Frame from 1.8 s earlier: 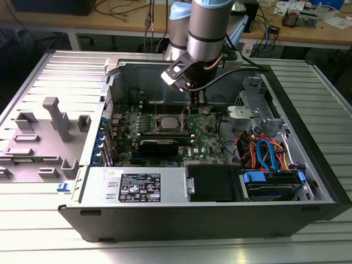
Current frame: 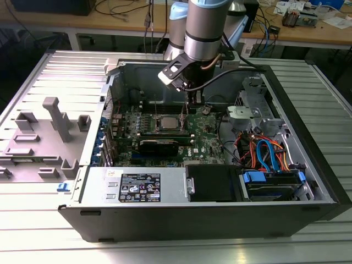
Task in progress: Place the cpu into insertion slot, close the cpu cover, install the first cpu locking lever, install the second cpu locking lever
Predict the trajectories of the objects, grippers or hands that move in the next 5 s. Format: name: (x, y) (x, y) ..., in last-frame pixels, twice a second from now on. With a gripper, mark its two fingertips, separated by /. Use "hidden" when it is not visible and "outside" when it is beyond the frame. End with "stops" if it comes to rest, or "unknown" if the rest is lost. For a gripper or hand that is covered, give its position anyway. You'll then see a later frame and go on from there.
metal CPU socket cover: (183, 117) (182, 117) (180, 117) (177, 119) (175, 120) (172, 122) stops
gripper: (191, 112)/(191, 112) (190, 112)/(190, 112) (189, 112)/(189, 112) (188, 112)/(188, 112) (187, 112)/(187, 112) (187, 112)/(187, 112) (187, 112)/(187, 112) (186, 112)/(186, 112) (181, 112)/(181, 112) (177, 113)/(177, 112) (174, 113)/(174, 113)

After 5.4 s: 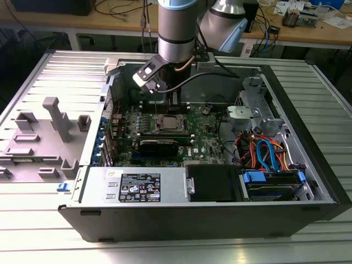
gripper: (171, 113)/(171, 113) (170, 114)/(170, 114) (165, 116)/(165, 116) (162, 119)/(162, 118) (161, 121)/(161, 121) (161, 121)/(161, 121) (161, 121)/(161, 120) (166, 121)/(166, 121) stops

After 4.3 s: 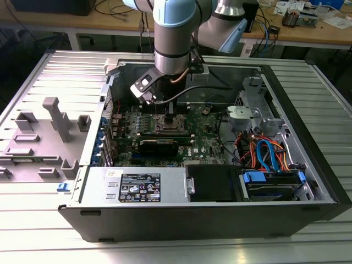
gripper: (169, 121)/(169, 121) (169, 121)/(169, 121) (169, 121)/(169, 121) (169, 121)/(169, 120) (169, 119)/(169, 119) (169, 119)/(169, 118) (169, 119)/(169, 118) (169, 118)/(169, 118) (169, 117)/(169, 116) (169, 114)/(169, 114) (169, 113)/(169, 113)

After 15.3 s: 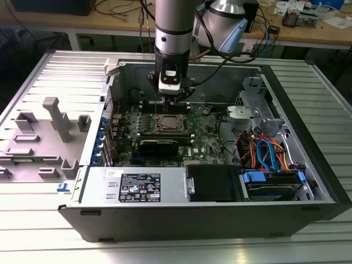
gripper: (169, 108)/(169, 108) (169, 109)/(168, 108) (166, 108)/(166, 108) (163, 108)/(163, 108) (161, 108)/(161, 108) stops

